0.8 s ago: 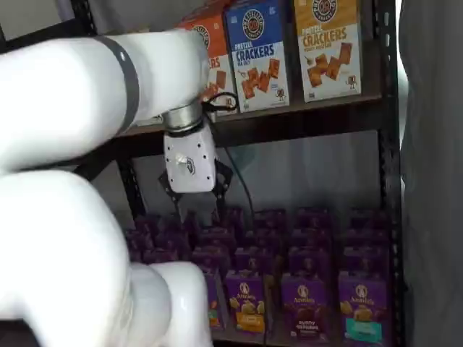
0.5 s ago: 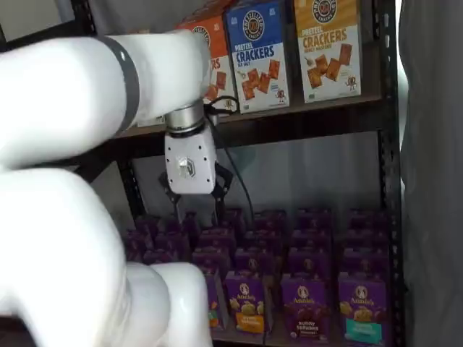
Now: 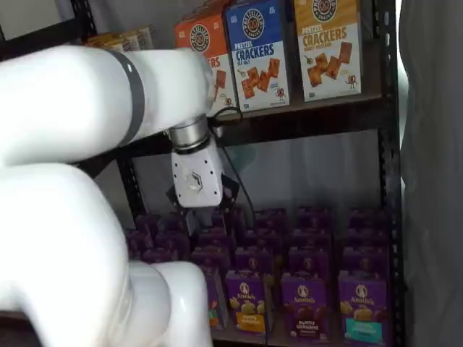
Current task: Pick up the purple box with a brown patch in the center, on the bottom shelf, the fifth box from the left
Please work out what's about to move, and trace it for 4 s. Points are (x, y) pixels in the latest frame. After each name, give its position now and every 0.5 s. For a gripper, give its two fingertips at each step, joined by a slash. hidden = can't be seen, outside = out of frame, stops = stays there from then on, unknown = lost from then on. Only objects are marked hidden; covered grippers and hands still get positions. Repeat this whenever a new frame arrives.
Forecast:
gripper: (194, 229)/(229, 227) (205, 247)/(239, 246) (222, 268)/(255, 268) (237, 281)/(269, 281) (250, 296)/(281, 297) (258, 306)/(289, 307) (265, 305)/(295, 305) (270, 297)/(298, 297) (279, 286)/(307, 286)

